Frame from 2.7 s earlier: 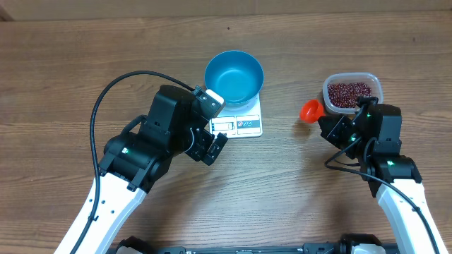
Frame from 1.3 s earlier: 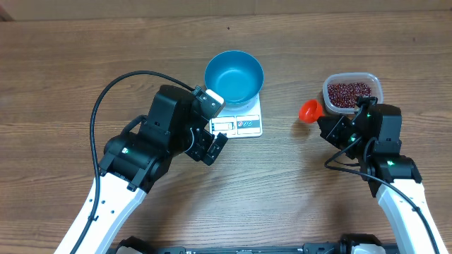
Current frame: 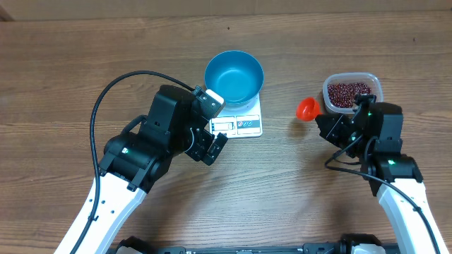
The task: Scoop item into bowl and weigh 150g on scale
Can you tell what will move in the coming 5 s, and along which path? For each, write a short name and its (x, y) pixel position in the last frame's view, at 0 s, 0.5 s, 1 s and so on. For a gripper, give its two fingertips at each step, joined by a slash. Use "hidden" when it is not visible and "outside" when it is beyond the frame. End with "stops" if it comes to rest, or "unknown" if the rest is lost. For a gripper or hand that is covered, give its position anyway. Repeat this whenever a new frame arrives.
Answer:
orange measuring scoop: (311, 112) (330, 92) (355, 82) (365, 85) (367, 89) (367, 92) (359, 96) (353, 97) (351, 97) (349, 96) (346, 95)
robot's right gripper: (319, 117)/(319, 118) (333, 101)/(333, 101) (358, 90)/(359, 90) (363, 97)/(363, 97) (373, 101)/(373, 101) (368, 104)/(368, 104) (355, 107)/(355, 107) (349, 108)/(349, 108) (356, 109)/(356, 109) (348, 108)/(348, 108) (348, 106)/(348, 106)

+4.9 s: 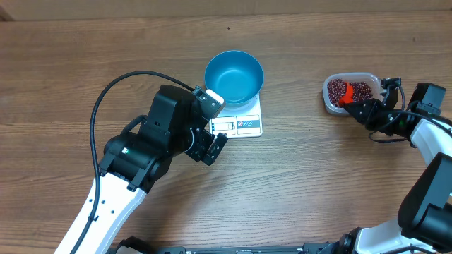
orange measuring scoop: (345, 95) (353, 95) (353, 92) (352, 88) (326, 85) (299, 83) (273, 65) (255, 62) (252, 64) (249, 64) (248, 62)
robot's right gripper: (346, 107)/(346, 107) (359, 109)/(359, 109) (363, 108)/(363, 108) (361, 105)/(361, 105) (337, 102)/(337, 102) (313, 96)/(313, 96) (287, 77)/(287, 77) (268, 75)/(268, 75) (263, 75)/(263, 75) (265, 78)/(265, 78) (265, 73)/(265, 73)

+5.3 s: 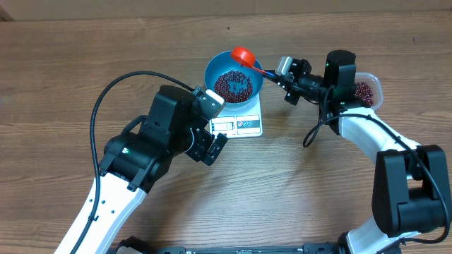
orange measuring scoop: (248, 60) (272, 53) (327, 58) (347, 76) (349, 88) stops
robot's right gripper: (266, 72)/(266, 71) (276, 71)/(276, 71) (341, 75)/(341, 75) (358, 93)/(358, 93) (351, 102)/(351, 102) (350, 98)/(354, 98) (352, 93)/(354, 93) (351, 93)/(355, 93) (351, 93)/(355, 93) (353, 92)/(354, 92) (349, 92)/(358, 91)

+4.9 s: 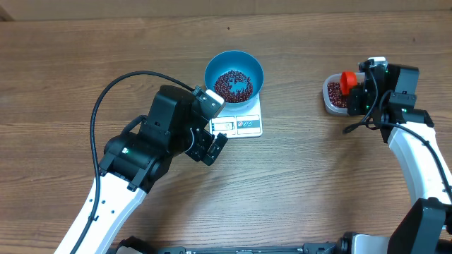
orange measuring scoop: (349, 85) (350, 86) (360, 87) (365, 89) (359, 93) (348, 96) (344, 97) (344, 97) (345, 96) (344, 94) (355, 93)
robot's right gripper: (349, 92)/(357, 91) (353, 91)/(353, 91) (362, 96)/(362, 96) (367, 99)/(367, 99) (358, 102)/(358, 102) (346, 108)/(346, 108) (342, 107)/(342, 107) (347, 106)/(347, 106) (344, 109)/(344, 109) (348, 107)/(348, 107) (361, 106)/(361, 106)

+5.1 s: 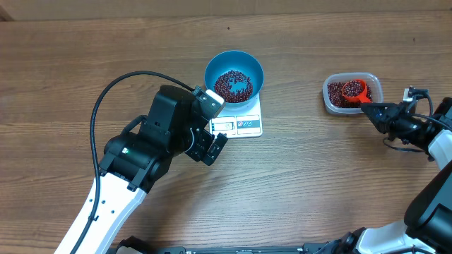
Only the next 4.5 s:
orange measuring scoop: (357, 93) (354, 89) (352, 85) (319, 78) (287, 74) (261, 73) (255, 69) (255, 67) stops
robot's right gripper: (362, 107)/(362, 107) (360, 104)/(360, 104) (359, 102)/(359, 102) (327, 93)/(327, 93) (300, 87)/(300, 87) (269, 86)/(269, 86) (265, 82)/(265, 82) stops

